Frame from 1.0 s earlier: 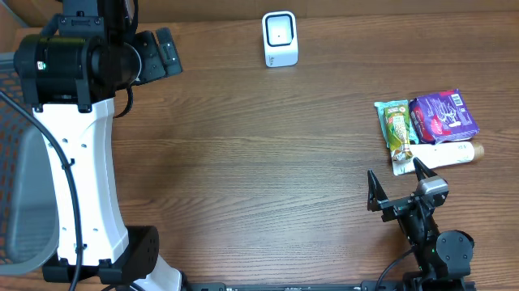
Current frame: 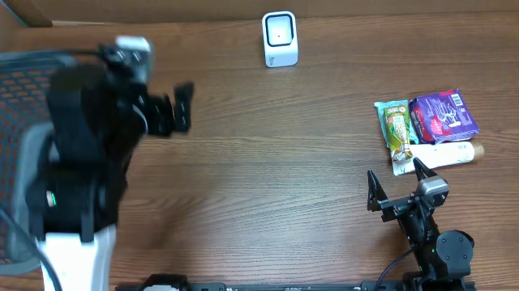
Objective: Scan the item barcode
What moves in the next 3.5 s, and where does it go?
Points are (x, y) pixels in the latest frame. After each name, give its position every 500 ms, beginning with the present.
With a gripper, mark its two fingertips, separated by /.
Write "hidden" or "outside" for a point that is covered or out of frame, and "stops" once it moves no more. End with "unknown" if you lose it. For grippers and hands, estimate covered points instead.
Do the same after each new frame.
robot's left gripper: (132, 77)/(187, 84) (143, 127)/(197, 142) (137, 162)/(186, 165) (145, 170)/(189, 172) stops

